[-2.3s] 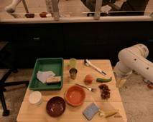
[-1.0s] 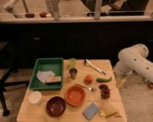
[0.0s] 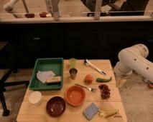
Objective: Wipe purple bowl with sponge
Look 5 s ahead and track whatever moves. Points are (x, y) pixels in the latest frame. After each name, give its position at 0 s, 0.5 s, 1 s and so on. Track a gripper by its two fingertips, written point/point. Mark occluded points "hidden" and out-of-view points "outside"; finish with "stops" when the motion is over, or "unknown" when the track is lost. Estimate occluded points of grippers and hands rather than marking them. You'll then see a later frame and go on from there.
robot's right gripper: (117, 87)/(113, 72) (118, 92)/(111, 76) (117, 102)/(106, 86) (113, 110)/(100, 94) (107, 111)/(94, 96) (105, 110)/(94, 95) (105, 110)/(94, 95) (105, 112)/(94, 97) (103, 115)/(94, 99) (99, 117)/(91, 100) (95, 117)/(88, 101)

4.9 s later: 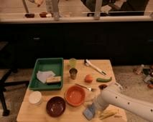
blue sponge: (91, 111) (91, 111) (91, 111) (91, 112) (91, 114) (89, 113) (84, 112) (77, 113) (71, 114) (71, 114) (66, 114)
yellow banana: (109, 114) (109, 114) (109, 114) (108, 116) (108, 118) stops
robot's right gripper: (96, 117)/(88, 101) (95, 117)/(87, 101) (97, 117)/(90, 101) (96, 114)/(92, 105) (96, 111)/(95, 110) (94, 110)/(93, 109) (89, 107)/(88, 106) (83, 108)/(82, 107) (75, 110)/(74, 109) (75, 110)/(74, 109) (69, 109)/(69, 108)

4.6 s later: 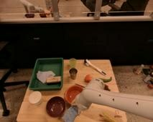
blue sponge: (71, 114) (64, 114) (59, 111) (56, 110) (54, 109) (53, 109) (52, 108) (51, 108) (47, 106) (46, 106) (48, 106)
purple bowl: (56, 107) (56, 107) (56, 107) (55, 106) (53, 106) (50, 106) (49, 106) stops
robot's right gripper: (75, 110)/(74, 109) (69, 109)/(68, 108) (63, 106)/(62, 105) (58, 105)/(57, 105) (57, 105)/(56, 104) (57, 104)/(56, 103) (56, 103)/(55, 103) (56, 103)/(56, 103) (51, 102)/(51, 101) (45, 104)/(45, 103) (53, 104)/(52, 103)

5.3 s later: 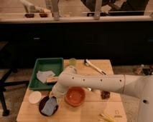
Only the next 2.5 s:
blue sponge: (49, 106) (42, 107) (43, 109) (45, 109) (46, 109) (48, 108)
robot's right gripper: (53, 102)/(52, 101) (45, 102)/(44, 101) (45, 104)/(44, 103) (53, 103)/(52, 102) (49, 102)/(48, 102) (50, 104)/(49, 103)

